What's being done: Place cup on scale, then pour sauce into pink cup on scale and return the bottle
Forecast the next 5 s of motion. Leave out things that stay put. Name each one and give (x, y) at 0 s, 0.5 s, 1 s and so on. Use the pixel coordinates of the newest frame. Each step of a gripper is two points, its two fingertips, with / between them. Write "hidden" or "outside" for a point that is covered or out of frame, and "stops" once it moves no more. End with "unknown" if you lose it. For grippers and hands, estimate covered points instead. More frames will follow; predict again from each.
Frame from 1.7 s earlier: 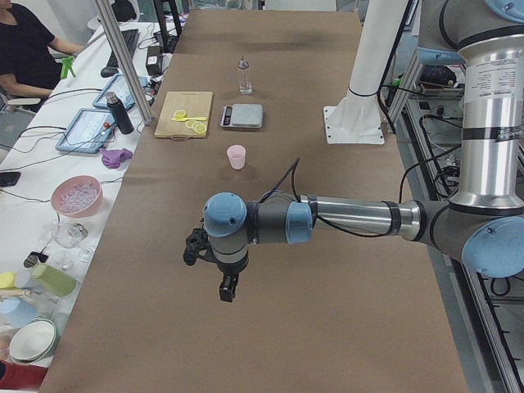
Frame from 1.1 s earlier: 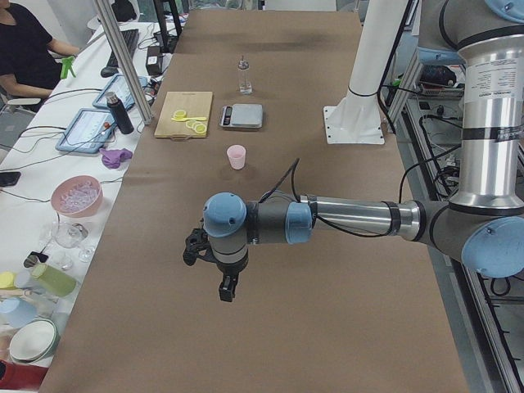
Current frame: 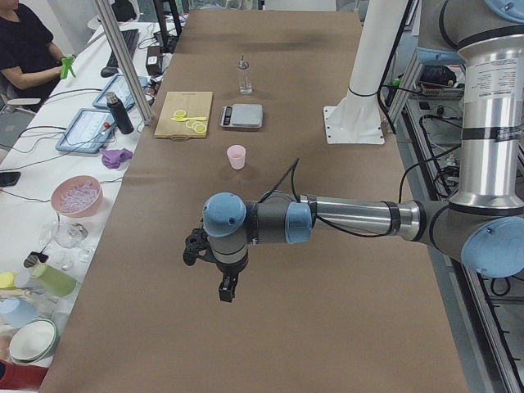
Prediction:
pink plastic cup: (237, 156) (237, 156) (237, 156) (237, 156) (237, 156) (237, 156) (237, 156) (237, 156) (237, 157) (236, 153) (233, 140)
robot's left gripper: (231, 295)/(240, 264) (229, 292)/(238, 262) (223, 289)/(234, 259) (223, 289)/(233, 260) (218, 237)/(225, 211) (223, 180)/(224, 158) (226, 162)/(225, 144) (232, 166)/(232, 149) (237, 167)/(237, 152) (237, 164)/(237, 160) (233, 144)/(233, 144)

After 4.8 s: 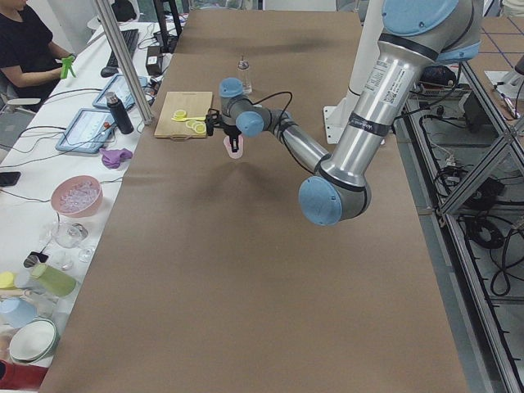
pink plastic cup: (234, 147) (232, 126) (230, 104) (232, 101) (236, 104) (238, 106) (239, 106) (239, 106) hidden hidden hidden
robot's left gripper: (235, 153)/(235, 153) (232, 127)/(232, 126) (234, 106)/(234, 105) (234, 105)/(234, 104) (240, 108)/(240, 108) (243, 110)/(240, 104) (243, 108)/(237, 95) (237, 124)/(235, 109) (234, 144)/(234, 128) (233, 151)/(234, 135) (228, 181)/(234, 165)
robot's right gripper: (262, 1)/outside (262, 1)/outside (262, 1)/outside (262, 1)/outside (261, 1)/outside (261, 1)/outside outside (258, 2)/outside (262, 27)/(261, 22) (269, 50)/(267, 43) (268, 56)/(265, 49)

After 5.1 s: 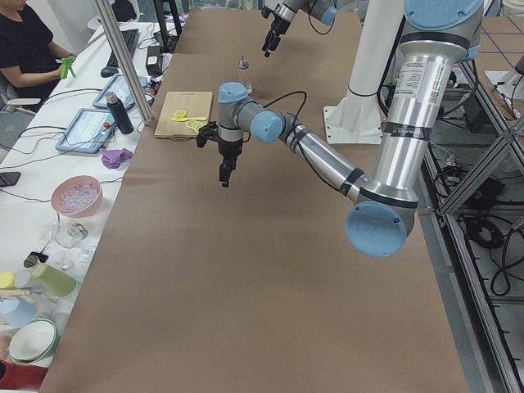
robot's left gripper: (225, 187)/(232, 171) (211, 206)/(221, 191) (195, 215)/(211, 201) (191, 221)/(209, 207) stops
robot's right gripper: (266, 56)/(264, 50) (265, 60)/(261, 55) (260, 64)/(256, 55) (255, 71)/(251, 64) (257, 76)/(252, 69) (255, 78)/(250, 70) (252, 76)/(246, 67) (249, 77)/(243, 68) (244, 79)/(239, 70) stops

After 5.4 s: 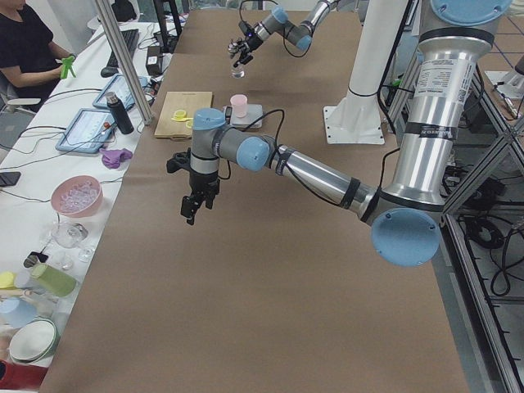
clear glass sauce bottle: (236, 61) (239, 61) (243, 61) (242, 67) (240, 71) (238, 75) (236, 75) (232, 71) (228, 67) stops
robot's left gripper: (191, 224)/(208, 209) (191, 225)/(209, 210) (192, 229)/(209, 214) (193, 236)/(210, 221) (194, 239)/(210, 224) stops
robot's right gripper: (234, 66)/(230, 59) (235, 62)/(230, 51) (242, 69)/(236, 57) (241, 72)/(234, 60) (238, 75)/(232, 64) (237, 76)/(231, 67) (234, 78)/(227, 69) (229, 73)/(222, 65) (228, 72)/(221, 65) (228, 74)/(222, 66) (230, 82)/(224, 71)

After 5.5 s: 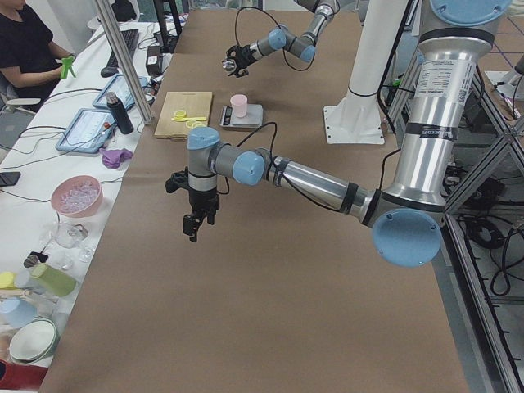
robot's right gripper: (229, 74)/(223, 62) (228, 70)/(225, 60) (225, 68)/(224, 60) (226, 70)/(225, 62) (227, 71)/(227, 63) (228, 74)/(228, 66) (229, 76)/(228, 69) (228, 77)/(227, 70) (228, 77)/(227, 71) (229, 77)/(228, 68) (236, 75)/(235, 65)

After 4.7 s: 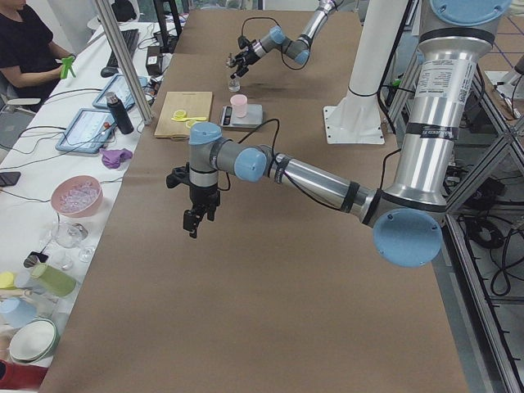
robot's left gripper: (194, 237)/(210, 221) (194, 237)/(210, 221) (194, 237)/(211, 222) (194, 237)/(211, 221) (195, 238)/(211, 221) (202, 266)/(215, 242) (226, 303)/(235, 273) (232, 302)/(239, 271) stops
robot's right gripper: (231, 77)/(230, 67) (240, 71)/(238, 62) (251, 51)/(248, 43) (245, 27)/(242, 19) (247, 16)/(244, 10) (254, 13)/(252, 8) (260, 13)/(259, 8) (262, 11)/(262, 7) stops

